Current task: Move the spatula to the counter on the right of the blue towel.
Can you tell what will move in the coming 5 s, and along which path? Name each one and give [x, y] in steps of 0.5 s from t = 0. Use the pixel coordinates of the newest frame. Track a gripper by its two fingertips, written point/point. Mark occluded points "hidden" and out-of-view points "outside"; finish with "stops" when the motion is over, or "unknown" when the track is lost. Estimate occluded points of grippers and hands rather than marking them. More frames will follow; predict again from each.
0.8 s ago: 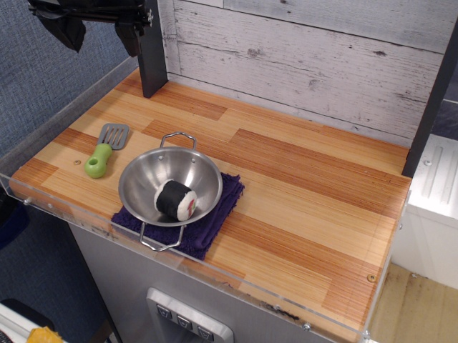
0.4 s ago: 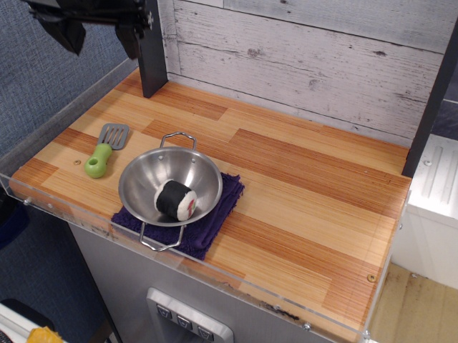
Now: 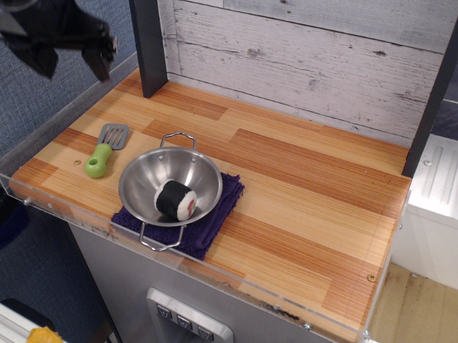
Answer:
spatula with green handle and grey blade: [106, 150] [106, 150] [106, 150] [106, 150] [104, 150] [100, 141] [103, 69] [146, 22] [218, 56] [278, 110] [313, 158]
black robot gripper: [50, 78]/[104, 81] [35, 115]/[87, 118] [62, 151]/[111, 154] [70, 163]/[111, 166] [75, 170]/[109, 172] [76, 161]/[102, 162] [78, 91]/[106, 91] [122, 46]/[152, 47] [189, 82]/[221, 86] [246, 136]/[276, 143] [279, 182]/[307, 191]

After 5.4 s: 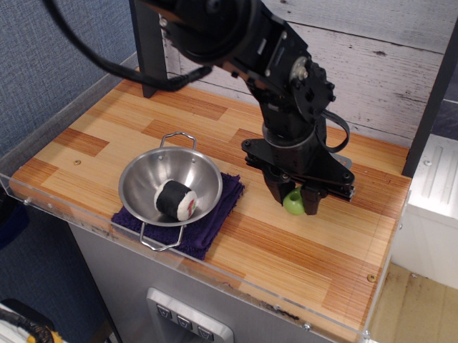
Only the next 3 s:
spatula with green handle and grey blade: [317, 184] [333, 193] [337, 193] stops
black robot gripper: [283, 205]/[311, 214] [300, 212]/[327, 222] [296, 213]/[334, 228] [287, 205]/[338, 225] [282, 170]/[336, 191] [260, 135]/[318, 154] [239, 100]/[300, 118]

